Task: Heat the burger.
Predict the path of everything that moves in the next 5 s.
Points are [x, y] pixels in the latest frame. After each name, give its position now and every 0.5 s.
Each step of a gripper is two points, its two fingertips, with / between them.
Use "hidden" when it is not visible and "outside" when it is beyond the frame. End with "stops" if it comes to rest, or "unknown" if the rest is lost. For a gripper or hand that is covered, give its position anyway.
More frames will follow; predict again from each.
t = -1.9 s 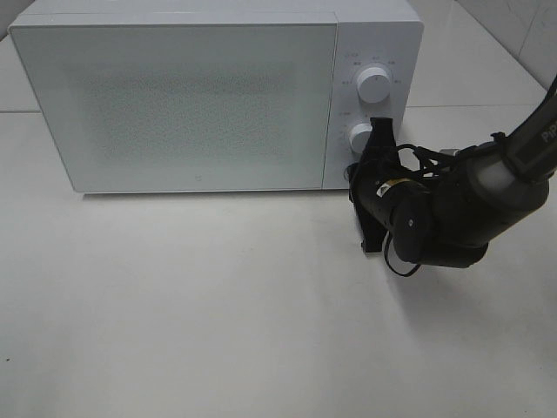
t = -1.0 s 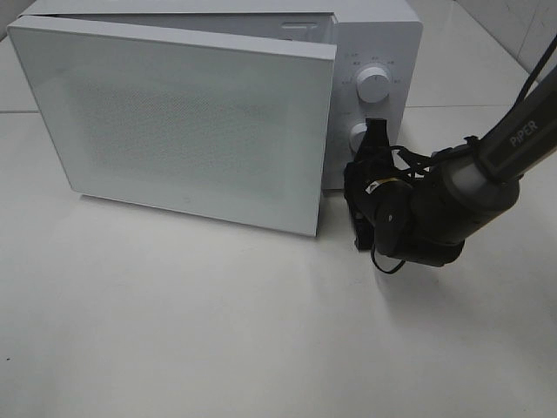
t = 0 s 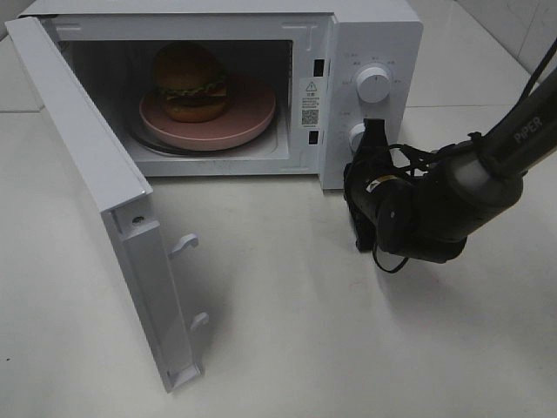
right gripper: [350, 170]/[350, 174] [354, 176]/[354, 180] [359, 183]/[359, 188] [362, 195]/[362, 199] [359, 204]/[361, 208] [363, 208]/[372, 212] [369, 212]/[387, 214] [391, 218]/[413, 231] [419, 236]/[483, 260] [414, 238]/[483, 253] [409, 235]/[472, 242]

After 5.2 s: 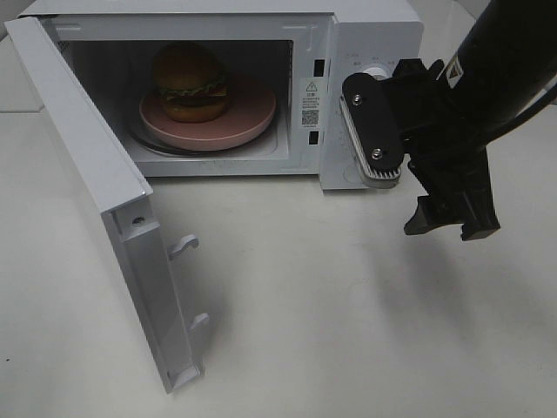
burger: [191, 83] [191, 83] [191, 83] [191, 83] [191, 83] [191, 83] [191, 83] [191, 84] [192, 84] [195, 83] [194, 94]
right gripper: [406, 232]/[465, 237] [339, 204]/[386, 210] [291, 189]/[330, 196] [256, 182]/[285, 189] [224, 167]/[247, 175] [207, 157]/[226, 166] [203, 148]/[218, 159] [212, 140]/[220, 157] [220, 136]/[223, 153] [225, 136]/[227, 146] [230, 151]/[231, 161]

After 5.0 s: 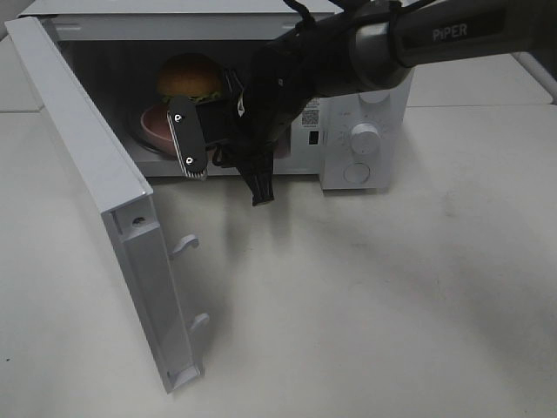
pink plate: [213, 122] [216, 134] [222, 144] [240, 152] [278, 158] [324, 175] [374, 186] [445, 194] [521, 184] hidden hidden
burger: [194, 94] [192, 105] [195, 111] [212, 115] [248, 115] [288, 128] [334, 133] [397, 134] [476, 122] hidden hidden
right gripper: [230, 151]/[231, 161] [241, 164]/[244, 175] [256, 174]/[258, 186] [281, 184]/[284, 197] [320, 194]/[323, 208] [362, 216]/[367, 234] [407, 236]/[416, 260] [475, 252]/[485, 278] [536, 239]/[542, 265] outside outside

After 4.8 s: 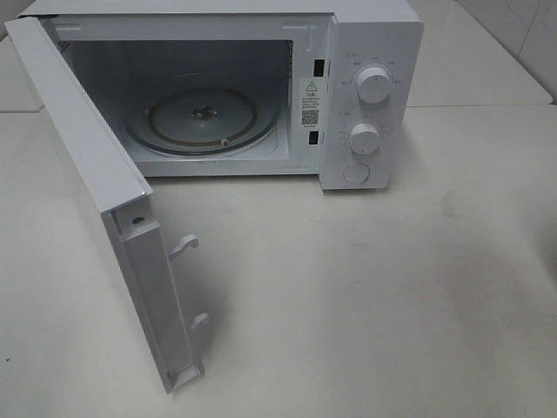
right gripper: outside outside outside [555, 271]/[555, 284] [555, 280]/[555, 293] [555, 281]/[555, 297] [554, 274]/[545, 298] [542, 262]/[531, 289] [533, 253]/[520, 283] outside outside

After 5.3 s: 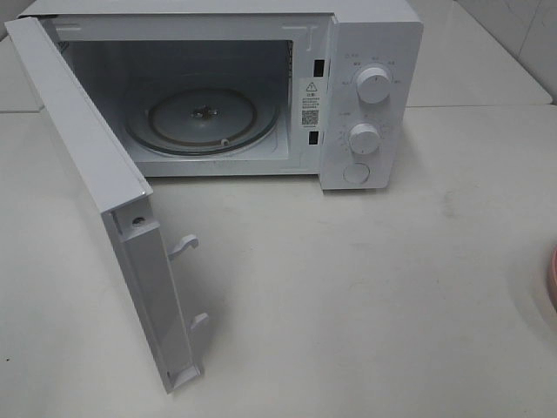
white microwave door: [100, 185] [100, 185] [100, 185] [100, 185] [100, 185] [100, 185] [100, 185] [100, 185] [100, 185] [100, 185] [129, 174]
left gripper: outside outside outside outside outside outside outside outside outside [16, 152]/[15, 208] [81, 153]/[87, 203]

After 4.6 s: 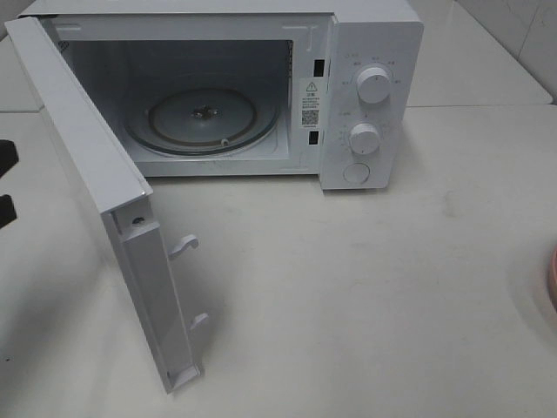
white microwave door: [100, 185] [137, 172] [164, 138] [180, 115] [181, 109] stops
left gripper: [16, 152]/[15, 208] [97, 153]/[104, 201] [155, 119]/[178, 158] [206, 97]/[241, 126] [242, 98]/[279, 119] [256, 127]/[287, 151] [252, 188]/[268, 224] [248, 248]/[249, 296] [115, 202]/[118, 268] outside outside

